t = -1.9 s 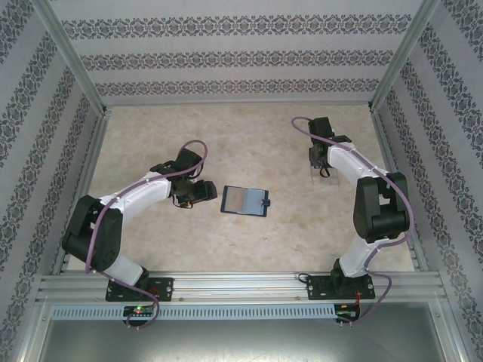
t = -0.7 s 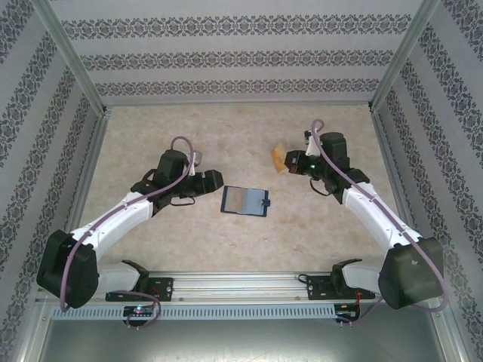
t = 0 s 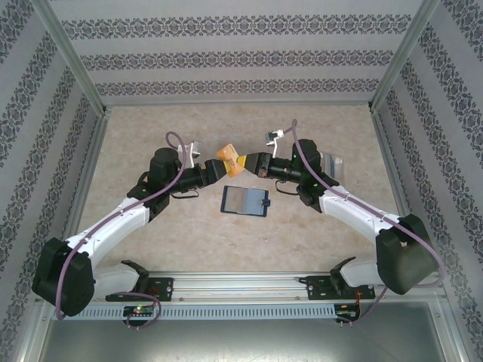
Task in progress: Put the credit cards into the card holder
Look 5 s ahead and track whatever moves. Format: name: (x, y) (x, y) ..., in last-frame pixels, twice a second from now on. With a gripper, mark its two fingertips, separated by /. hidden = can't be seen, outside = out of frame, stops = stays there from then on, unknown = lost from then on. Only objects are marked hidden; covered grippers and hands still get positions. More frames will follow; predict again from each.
orange credit card: (230, 160) (226, 164) (230, 167) (234, 170) (239, 175) (243, 190) (248, 202) (249, 201) (248, 199) (246, 198) (243, 196)
robot's left gripper: (220, 172)/(230, 168) (223, 169)/(226, 168) (226, 167)/(226, 167) (233, 172)/(233, 172) (235, 175)/(236, 175) (221, 181)/(238, 177) (213, 201)/(233, 196) (216, 201)/(231, 198) (216, 201)/(229, 198) stops
robot's right gripper: (239, 160)/(239, 160) (234, 165)/(234, 165) (237, 167)/(239, 168) (242, 168)/(244, 169) (244, 172)/(244, 172) (249, 187)/(249, 187) (253, 200)/(253, 200) (254, 199)/(254, 199) (254, 197)/(254, 197) (250, 198)/(250, 198) (247, 194)/(247, 194)

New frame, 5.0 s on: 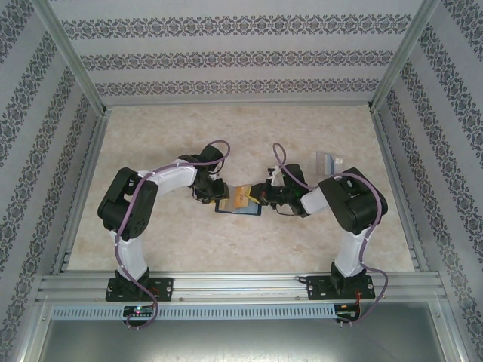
orange credit card: (243, 196) (240, 199) (238, 201) (235, 204) (231, 201) (227, 201) (225, 201) (221, 201) stops
dark blue card holder: (239, 201) (236, 202) (234, 203) (232, 204) (229, 204) (227, 204) stops
robot's left gripper: (216, 201)/(226, 199) (215, 201)/(227, 199) (212, 201)/(221, 199) (209, 201)/(219, 199) (200, 201)/(213, 199) (198, 206)/(205, 205) (202, 207)/(206, 206) stops
robot's right gripper: (247, 194)/(247, 194) (244, 193)/(244, 193) (243, 198)/(243, 198) (239, 201)/(239, 201) (236, 198)/(236, 198) (233, 199)/(233, 199) (228, 199)/(228, 199) (225, 200)/(225, 200) (223, 199)/(224, 200) (224, 201)/(227, 203) (227, 205)/(227, 205)

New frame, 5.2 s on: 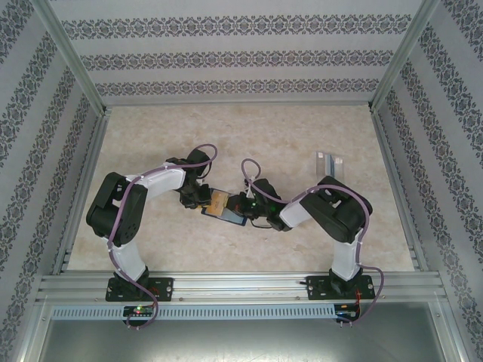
robot's left gripper: (203, 207)/(207, 206) (200, 208)/(208, 206) (197, 208)/(212, 203) (202, 208)/(217, 204) (206, 207)/(221, 202) (215, 199)/(228, 193) (222, 199)/(235, 194) (220, 201)/(233, 197) (215, 201)/(223, 197) (212, 199)/(221, 196) (208, 199)/(217, 197)
robot's right gripper: (225, 205)/(225, 205) (223, 201)/(224, 202) (232, 204)/(238, 207) (243, 207)/(254, 209) (243, 209)/(251, 211) (234, 207)/(241, 209) (232, 207)/(240, 208) (242, 198)/(251, 196) (235, 201)/(242, 194) (233, 207)/(238, 200) (232, 210)/(237, 202)

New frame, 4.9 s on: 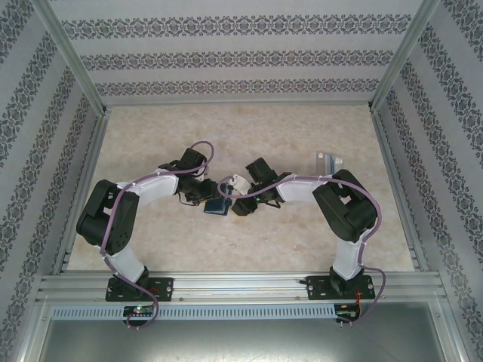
dark blue card holder: (218, 201) (215, 202) (214, 203) (214, 204) (215, 205) (222, 205) (224, 204) (226, 206) (228, 208) stops
robot's left gripper: (208, 199)/(218, 197) (208, 200)/(217, 198) (207, 202)/(214, 201) (208, 204)/(215, 203) (206, 205)/(214, 204) (206, 207)/(213, 206) (200, 205)/(209, 204) (207, 208)/(217, 207) (212, 209)/(221, 208) (214, 209)/(225, 208) (214, 207)/(226, 206)
robot's right gripper: (233, 209)/(237, 202) (227, 212)/(230, 201) (225, 209)/(227, 199) (224, 210)/(226, 199) (227, 208)/(228, 204) (235, 210)/(236, 208) (236, 209)/(238, 206) (235, 210)/(238, 205) (235, 213)/(240, 204) (233, 216)/(237, 208) (239, 213)/(244, 204)

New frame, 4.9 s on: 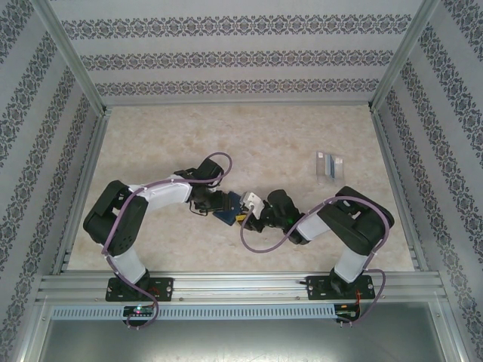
dark blue card holder: (229, 208) (230, 207) (230, 207) (230, 208) (230, 208) (234, 208) (236, 209) (238, 209) (240, 210) (235, 208) (232, 207)
robot's left gripper: (215, 209)/(226, 208) (219, 183)/(230, 184) (228, 200)/(231, 201) (226, 205)/(230, 205) (227, 205)/(231, 205) (226, 205)/(231, 205) (231, 206)/(235, 206) (232, 205)/(236, 205) (232, 205)/(237, 205) (233, 208)/(238, 208) (237, 202)/(240, 202)
robot's right gripper: (237, 216)/(241, 208) (244, 194)/(251, 185) (245, 204)/(253, 196) (236, 220)/(243, 208) (239, 219)/(245, 208) (244, 214)/(246, 211) (247, 215)/(249, 212) (248, 216)/(250, 213) (249, 218)/(251, 215) (245, 212)/(248, 208) (240, 213)/(243, 208)

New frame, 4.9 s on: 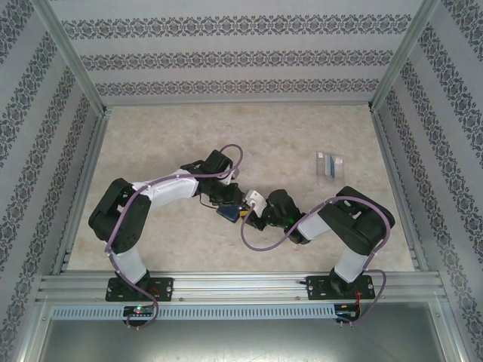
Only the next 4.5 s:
robot's right gripper: (241, 212)/(244, 208) (239, 213)/(242, 208) (239, 212)/(242, 208) (239, 212)/(242, 205) (253, 200)/(259, 198) (246, 195)/(250, 198) (241, 196)/(243, 198) stops

